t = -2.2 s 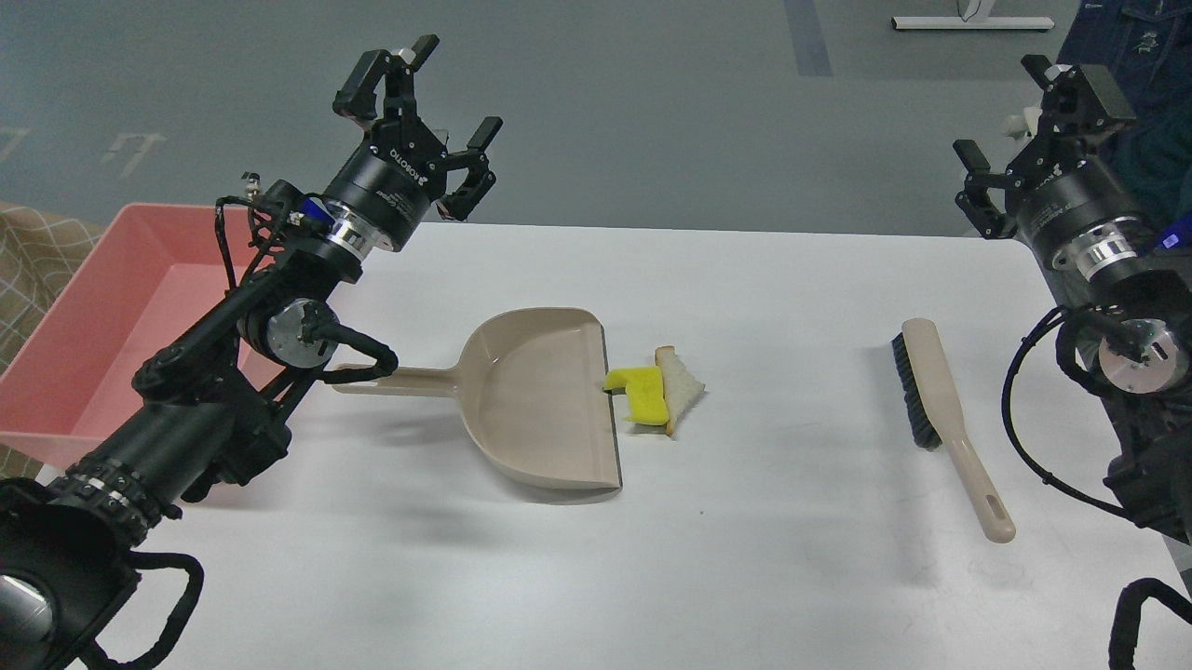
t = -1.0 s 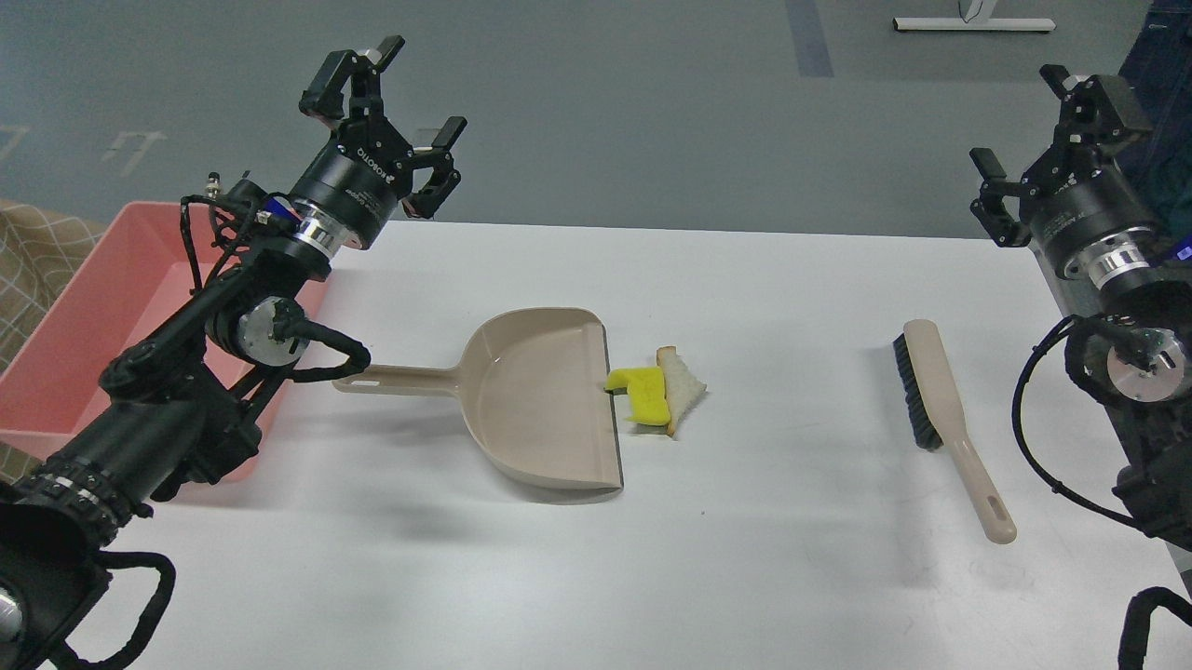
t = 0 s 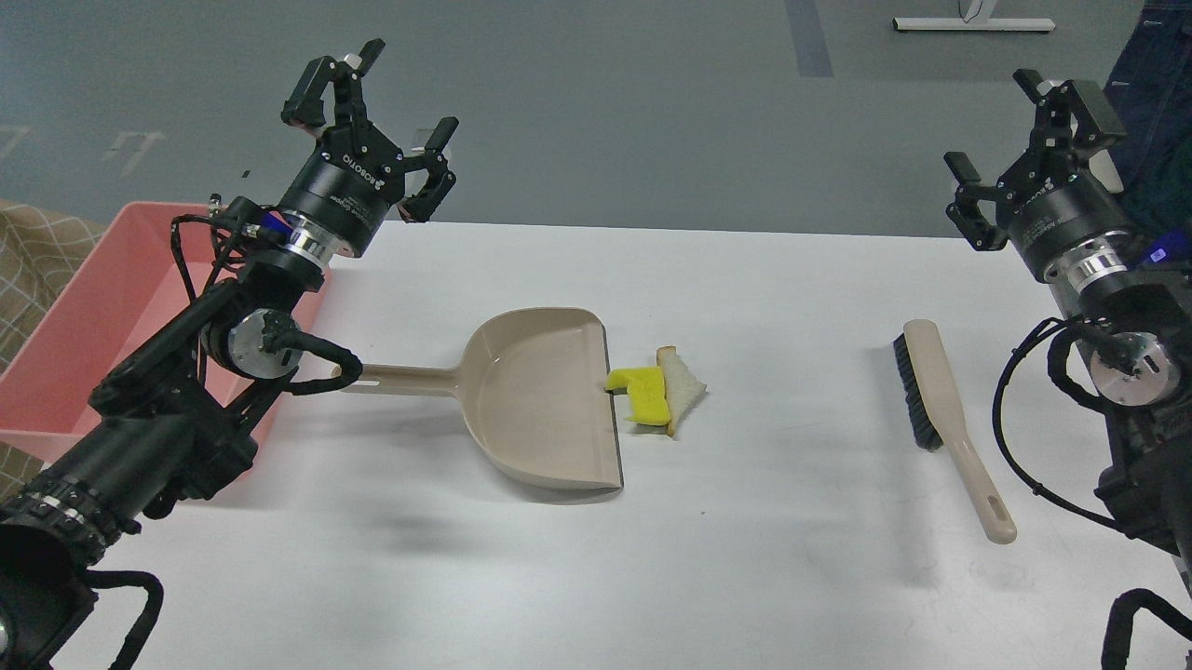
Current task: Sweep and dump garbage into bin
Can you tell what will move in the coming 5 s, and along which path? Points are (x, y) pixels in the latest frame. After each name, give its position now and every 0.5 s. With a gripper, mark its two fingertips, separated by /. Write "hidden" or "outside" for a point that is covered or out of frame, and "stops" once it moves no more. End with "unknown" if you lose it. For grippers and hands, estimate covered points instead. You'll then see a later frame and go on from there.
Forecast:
robot's left gripper: (378, 51)/(447, 121) (352, 92)/(411, 167) (359, 223)/(379, 284) (379, 352)/(377, 396) (357, 372)/(352, 417) (416, 352)/(409, 397) (414, 342)/(404, 387) (405, 340)/(398, 364) (405, 351)/(405, 351) (415, 339)/(415, 339) (415, 336)/(415, 336)
robot's right gripper: (1024, 72)/(956, 148) (1021, 71)/(953, 147) (1020, 73)/(952, 149) (1019, 73)/(951, 149) (1013, 84)/(947, 158) (1012, 89)/(946, 163) (1014, 88)/(948, 162) (1014, 88)/(948, 161) (1016, 87)/(950, 161) (993, 129)/(972, 205) (1038, 278)/(1080, 332)

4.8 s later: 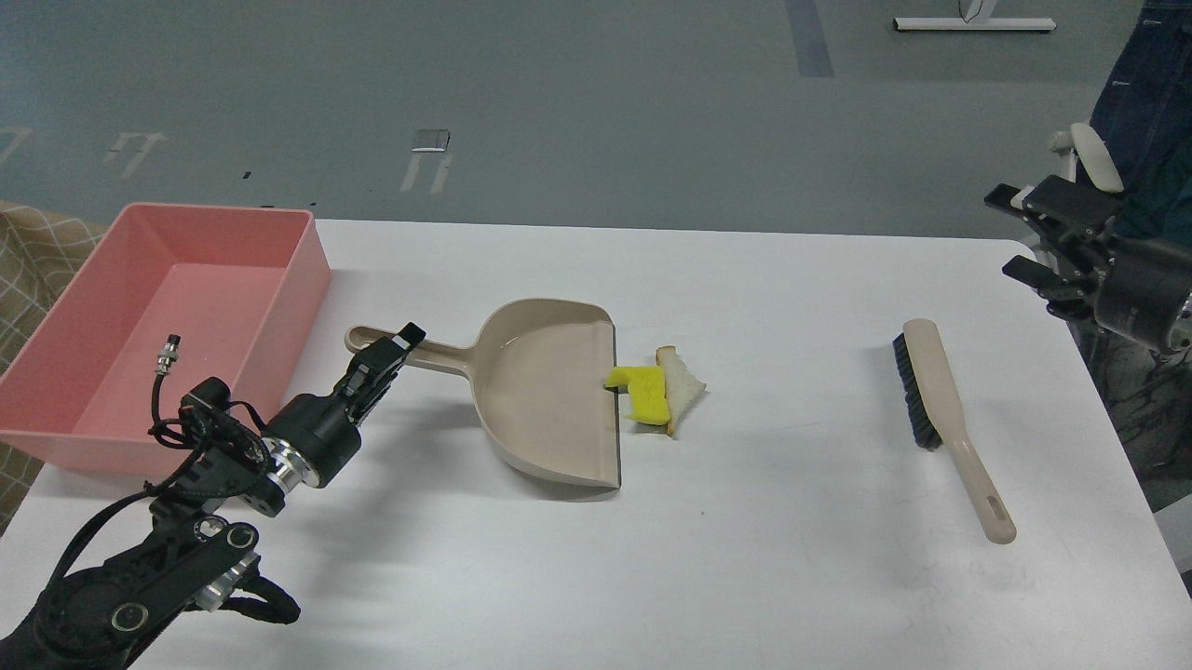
beige hand brush: (946, 417) (946, 417) (946, 417) (947, 417) (948, 417) (937, 417) (874, 415) (809, 415) (710, 414) (639, 411) (601, 394)
yellow sponge piece: (641, 393) (641, 393) (641, 393) (641, 393) (641, 393) (641, 393) (641, 393) (641, 393) (614, 393) (580, 390) (546, 406)
triangular bread slice: (680, 389) (680, 389) (680, 389) (680, 389) (680, 389) (680, 389) (680, 389) (680, 389) (651, 392) (610, 391) (586, 383)
robot's right gripper: (998, 204)/(1014, 268) (1037, 373)/(1099, 411) (999, 439)/(1061, 468) (959, 472)/(1009, 491) (955, 479)/(985, 490) (965, 489)/(969, 491) (935, 475)/(935, 475) (821, 492)/(821, 492) (730, 492)/(730, 492) (654, 494)/(654, 494) (614, 478)/(614, 478)

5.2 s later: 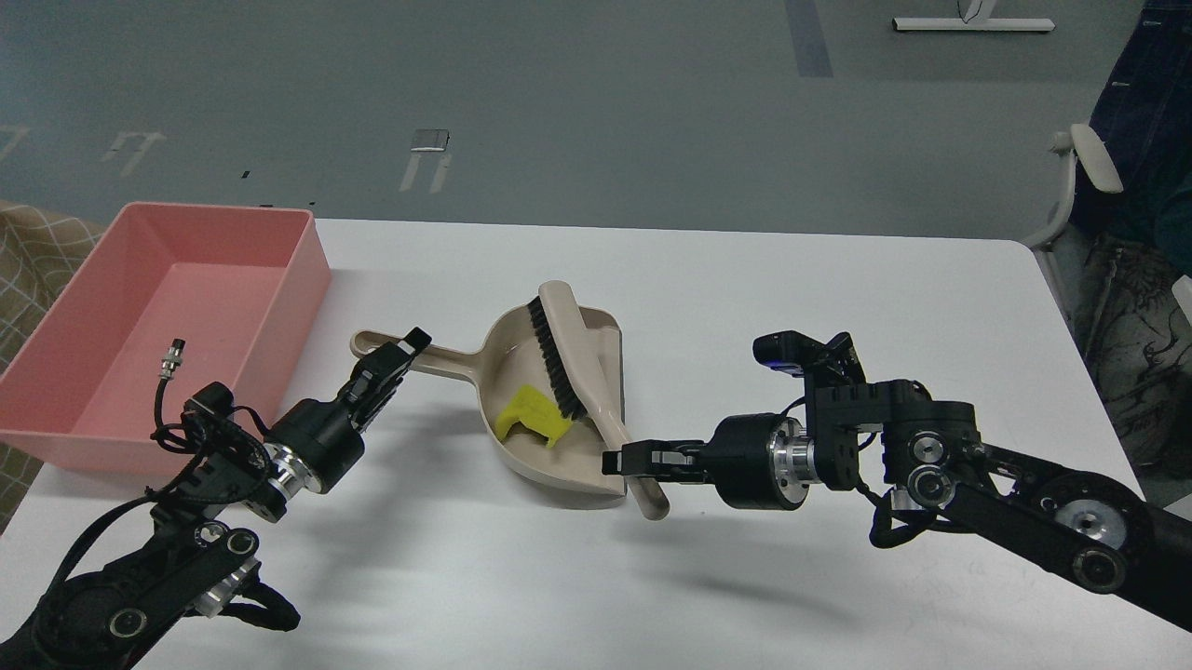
beige dustpan: (529, 393) (516, 357) (499, 307) (345, 180) (160, 199) (80, 246) (18, 224) (18, 168) (97, 66) (214, 8) (335, 108)
beige hand brush: (590, 385) (693, 347) (835, 307) (838, 322) (833, 330) (825, 335) (819, 337) (811, 338) (807, 333) (814, 321) (829, 327)
yellow sponge piece: (533, 415) (523, 383) (507, 339) (356, 219) (184, 236) (93, 286) (96, 297) (210, 299) (197, 314) stops
triangular bread slice: (579, 380) (571, 348) (561, 304) (406, 180) (232, 200) (136, 257) (104, 271) (168, 313) stops
robot's left gripper: (421, 343)/(421, 343) (409, 335)/(409, 335) (366, 289)/(366, 289) (177, 170)/(177, 170) outside outside outside outside outside outside (235, 12)/(235, 12)
robot's right gripper: (611, 467)/(611, 467) (705, 380)/(705, 380) (847, 386)/(847, 386) (849, 400)/(849, 400) (842, 410)/(842, 410) (836, 414)/(836, 414) (830, 416)/(830, 416) (824, 416)/(824, 416) (817, 412)/(817, 412) (824, 398)/(824, 398) (838, 393)/(838, 393)

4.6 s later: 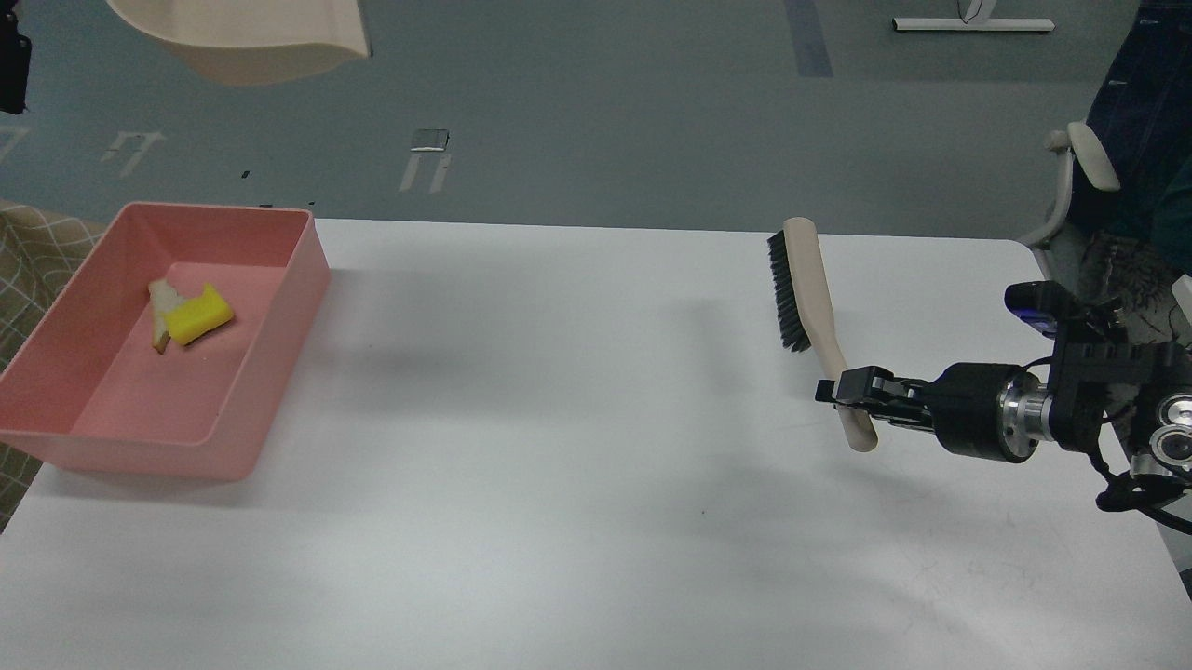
beige dustpan: (227, 11) (347, 119) (467, 227) (558, 314) (562, 340) (565, 355) (564, 366) (562, 380) stops
beige hand brush: (816, 320) (831, 328) (846, 336) (854, 341) (866, 348) (888, 362) (886, 366) (884, 372) (887, 386) (887, 402) (884, 408)
robot's left gripper: outside (257, 22)/(257, 22) (405, 151)/(405, 151) (435, 249)/(435, 249) (450, 282)/(450, 282) (457, 300)/(457, 300) (459, 296)/(448, 329) (452, 309)/(440, 352) (455, 354)/(444, 397) (448, 359)/(439, 402) (440, 363)/(432, 405)
robot's right gripper: (827, 398)/(827, 398) (838, 393)/(838, 393) (851, 400)/(851, 400) (863, 413)/(863, 413) (868, 420)/(868, 420) (898, 442)/(898, 442) (898, 444)/(898, 444) (895, 445)/(895, 445) (899, 461)/(899, 461) (904, 479)/(904, 479) (894, 480)/(900, 483)

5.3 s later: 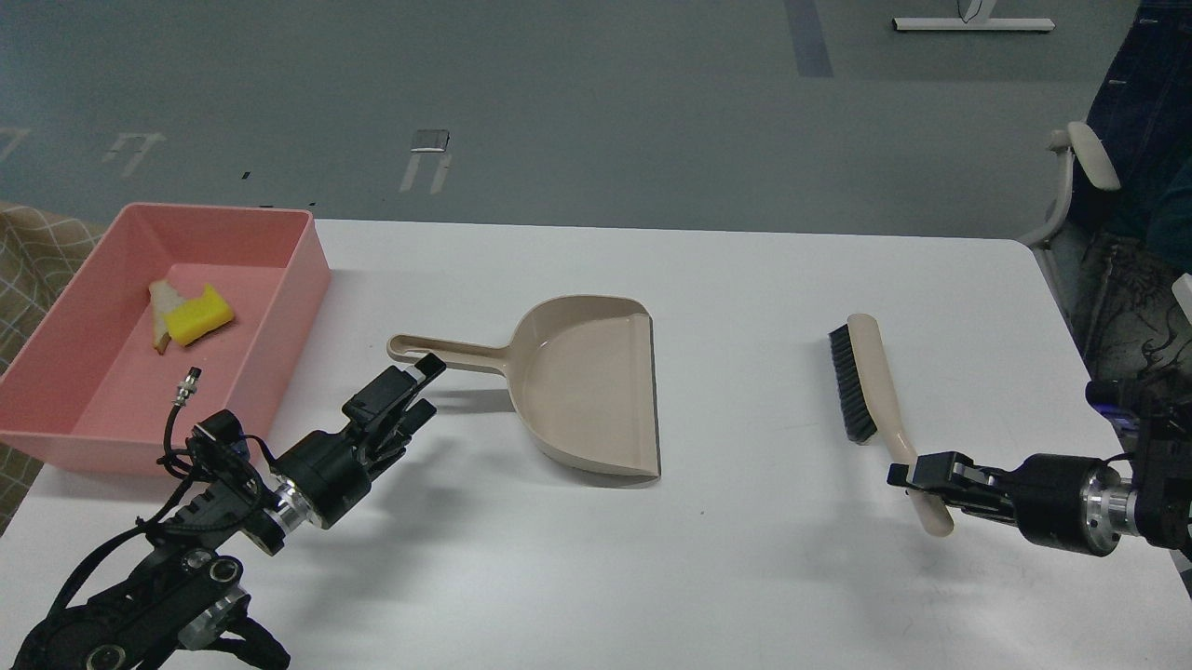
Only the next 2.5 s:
beige hand brush: (879, 409) (887, 422) (889, 425) stops
robot's left gripper: (437, 364)/(430, 406) (428, 366)/(421, 408) (419, 398)/(416, 441) (213, 267)/(268, 326) outside/(198, 78) outside/(372, 48)
robot's right gripper: (887, 475)/(908, 488) (887, 469)/(912, 484) (920, 447)/(961, 470) (1047, 223)/(1067, 283) outside outside/(1182, 26)

